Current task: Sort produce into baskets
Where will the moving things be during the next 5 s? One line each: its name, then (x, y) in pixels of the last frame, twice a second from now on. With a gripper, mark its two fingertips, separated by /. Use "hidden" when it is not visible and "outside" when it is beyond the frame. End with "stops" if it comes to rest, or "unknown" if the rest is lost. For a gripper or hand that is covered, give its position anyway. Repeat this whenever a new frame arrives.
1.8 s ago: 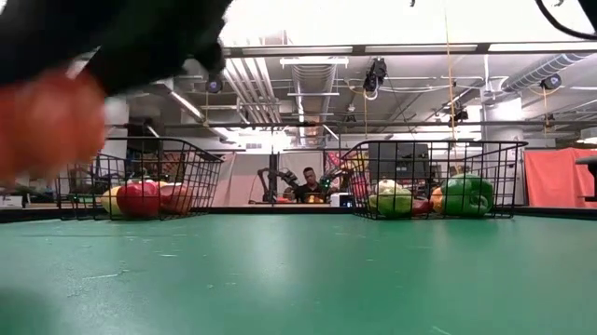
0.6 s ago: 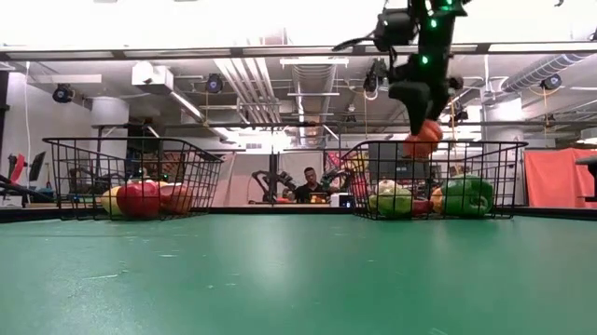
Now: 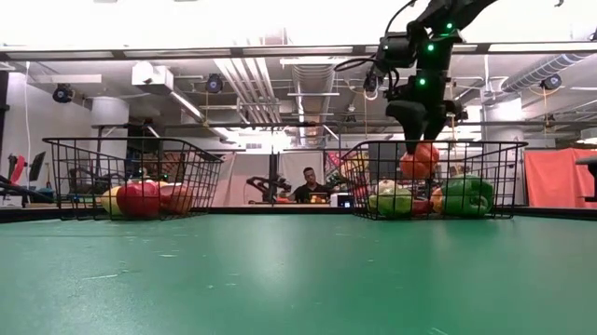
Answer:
orange bell pepper: (420, 161) (427, 185) (428, 189) (429, 193) stops
robot's right gripper: (411, 151)/(425, 147) (404, 144)/(422, 141) (388, 109)/(403, 113) (386, 97)/(396, 103) stops

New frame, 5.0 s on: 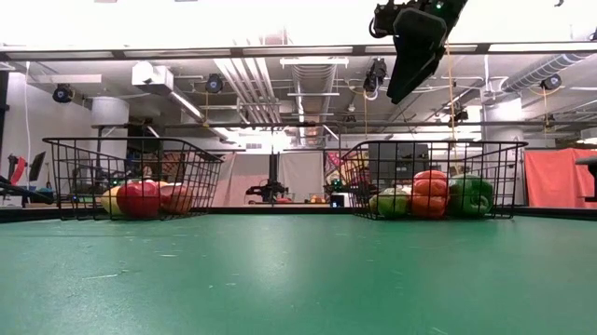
dark red pomegranate: hidden hidden (42, 15) hidden (175, 61) (146, 127) (151, 147) (147, 152) (127, 165) (117, 182) (115, 192)
red apple: (139, 199) (139, 199) (139, 199) (139, 199) (139, 199) (139, 199) (139, 199) (139, 199) (141, 199) (149, 199) (155, 199)
robot's left gripper: outside outside outside outside (162, 57)/(186, 60) (139, 115)/(159, 124) (147, 139)/(164, 149) (148, 141)/(164, 151) (118, 152)/(132, 160) (118, 151)/(135, 160) (143, 116)/(160, 122)
robot's right gripper: (388, 96)/(393, 103) (388, 96)/(393, 103) (378, 104)/(381, 110) (372, 112)/(374, 117) (392, 67)/(395, 81) (392, 66)/(394, 85) (389, 82)/(392, 98) stops

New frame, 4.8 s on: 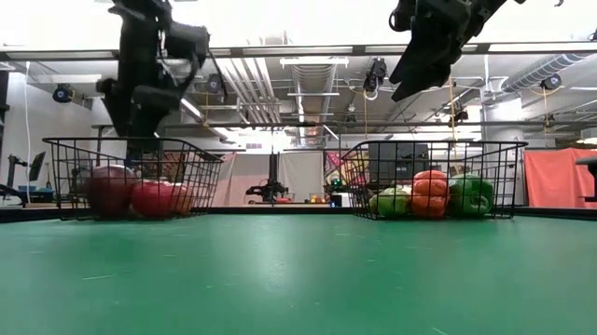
dark red pomegranate: (112, 191) (119, 193) (126, 195) stops
robot's left gripper: (123, 142)/(142, 151) (173, 71)/(185, 59) (199, 12)/outside (173, 52)/(177, 27) (144, 47)/(141, 16) (150, 65)/(143, 34) (147, 68)/(148, 44) (154, 105)/(158, 88) (154, 114)/(160, 99) stops
robot's right gripper: (390, 82)/(392, 99) (372, 72)/(370, 88) (361, 37)/(353, 53) (397, 29)/(381, 50) (445, 20)/(423, 44) (481, 18)/(453, 44) (493, 28)/(463, 53) (485, 45)/(460, 64) (473, 82)/(454, 99) stops

